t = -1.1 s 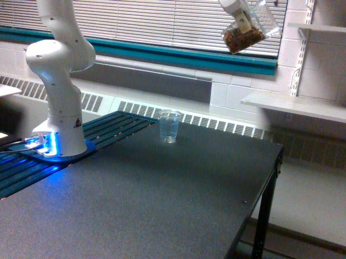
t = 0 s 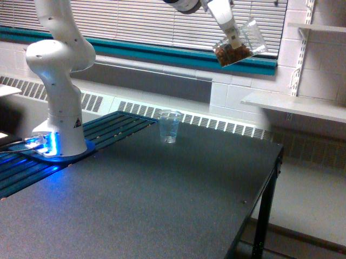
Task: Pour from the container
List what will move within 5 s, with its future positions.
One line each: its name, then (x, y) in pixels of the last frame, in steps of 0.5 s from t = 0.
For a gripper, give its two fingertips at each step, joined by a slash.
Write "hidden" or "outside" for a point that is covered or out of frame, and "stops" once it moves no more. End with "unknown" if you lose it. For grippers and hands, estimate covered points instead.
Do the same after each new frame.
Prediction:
clear plastic container: (240, 44) (222, 46) (204, 50) (190, 55) (176, 60) (166, 64) (164, 69) (162, 74) (159, 78) (157, 82) (156, 85)
gripper: (238, 47)/(238, 47) (221, 49)/(221, 49) (201, 53)/(201, 53) (184, 59)/(183, 59) (171, 63)/(171, 63) (166, 66)/(166, 66) (164, 71)/(164, 71) (161, 76)/(162, 76) (158, 80)/(159, 79) (156, 85)/(157, 84) (155, 87)/(156, 86)

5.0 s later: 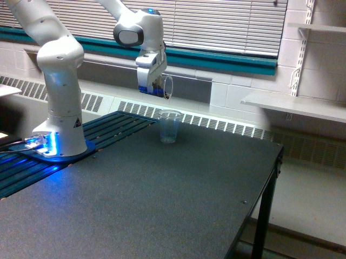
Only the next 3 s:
clear plastic container: (156, 85) (155, 89) stops

